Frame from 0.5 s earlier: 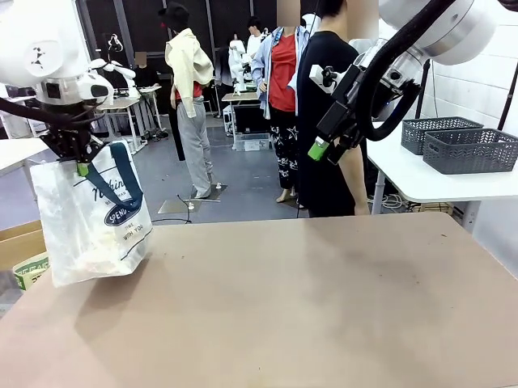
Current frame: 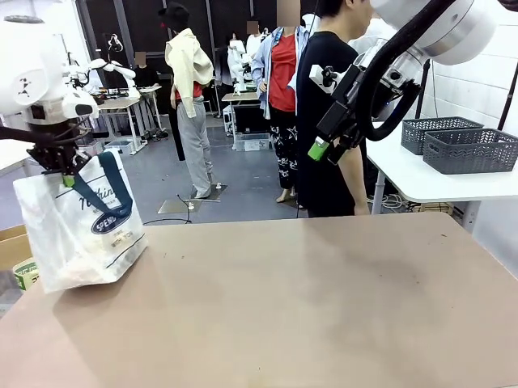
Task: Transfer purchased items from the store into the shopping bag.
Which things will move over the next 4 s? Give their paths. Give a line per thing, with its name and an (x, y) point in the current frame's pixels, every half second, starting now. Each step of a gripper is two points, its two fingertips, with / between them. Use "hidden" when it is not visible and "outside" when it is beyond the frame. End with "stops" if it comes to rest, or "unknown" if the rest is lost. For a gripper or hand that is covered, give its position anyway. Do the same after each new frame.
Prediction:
white shopping bag with blue handles: (81, 224) (81, 229) (81, 234) stops
robot's left gripper: (70, 184)/(69, 184) (66, 196)/(65, 196) (68, 195)/(64, 195) (81, 188)/(59, 183) (86, 184)/(50, 174) (94, 175)/(60, 163) (136, 153)/(115, 143) (148, 169)/(141, 162) (146, 168)/(143, 161)

